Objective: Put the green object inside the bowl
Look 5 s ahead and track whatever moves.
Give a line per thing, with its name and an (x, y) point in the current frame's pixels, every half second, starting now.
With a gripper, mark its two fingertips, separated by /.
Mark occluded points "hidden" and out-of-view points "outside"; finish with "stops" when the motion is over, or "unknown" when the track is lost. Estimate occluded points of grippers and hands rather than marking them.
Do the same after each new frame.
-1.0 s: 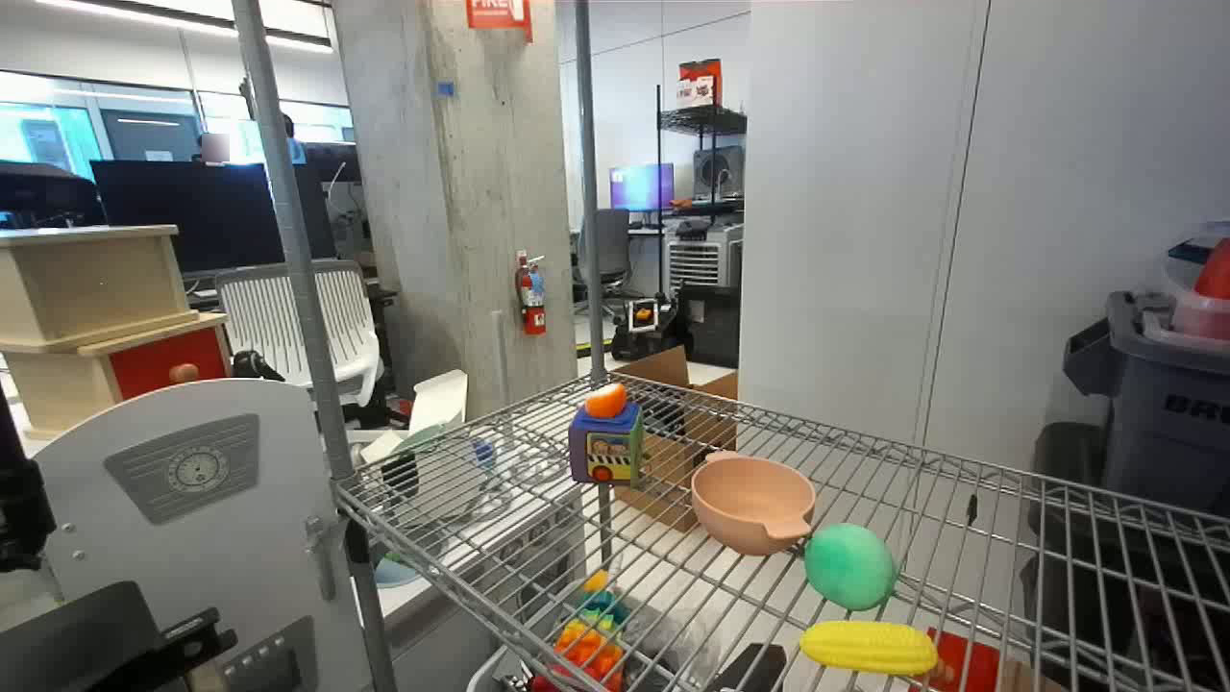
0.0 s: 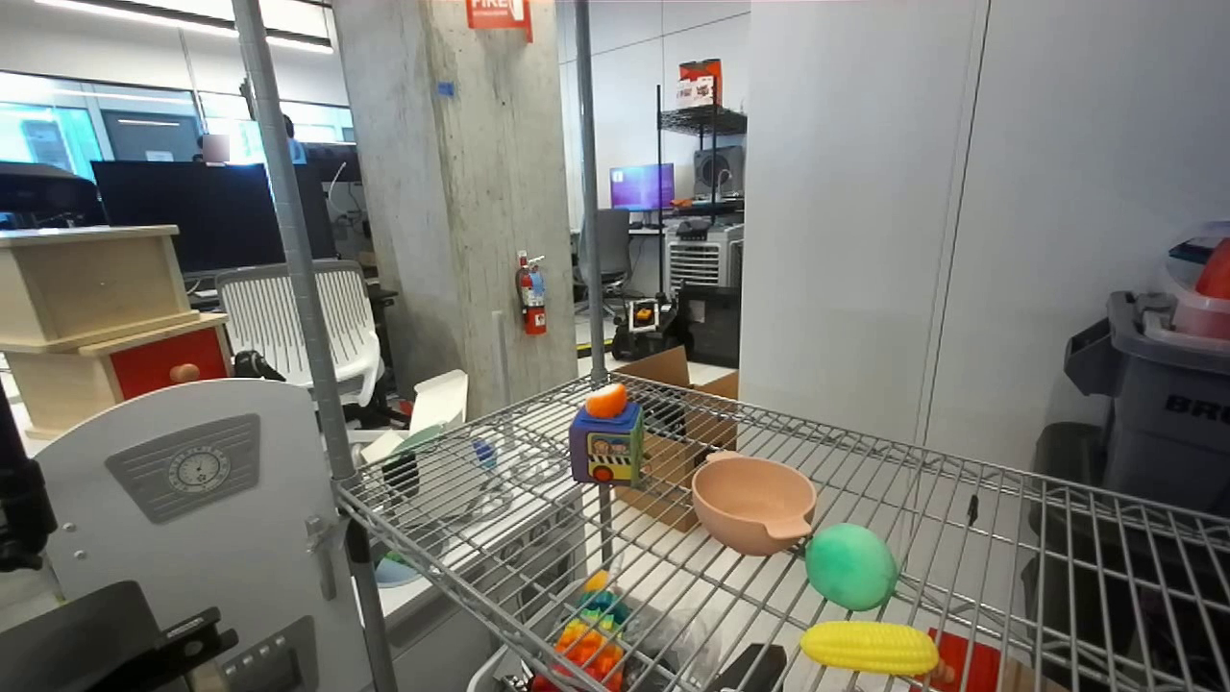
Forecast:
green plush ball: (849, 565) (849, 565) (849, 565) (849, 565) (849, 565) (849, 565) (849, 565) (847, 571) (848, 577) (852, 576) (834, 503)
gripper: outside outside (853, 259)/(767, 211) (1000, 445)/(924, 371) (933, 532)/(894, 468) (899, 543)/(880, 490) (887, 574)/(877, 523) (865, 586)/(856, 539) (852, 588)/(848, 562) (860, 580)/(858, 571) (844, 501)/(842, 495)

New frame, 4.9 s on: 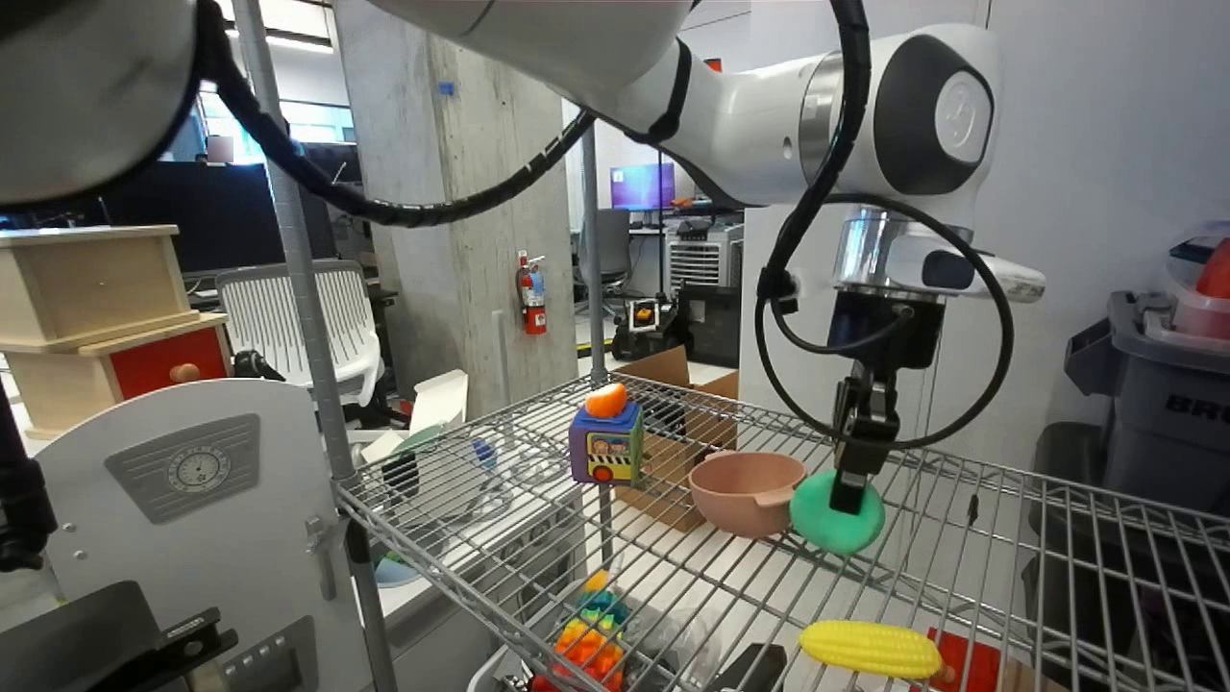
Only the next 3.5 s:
green plush ball: (836, 511) (822, 448) (765, 433) (735, 444) (738, 452) (760, 481) (750, 481) (750, 481)
gripper: (845, 513)/(843, 507) (831, 447)/(829, 441) (775, 421)/(774, 417) (740, 444)/(739, 439) (746, 452)/(744, 445) (750, 453)/(744, 430) (754, 443)/(742, 414) (754, 429)/(739, 403)

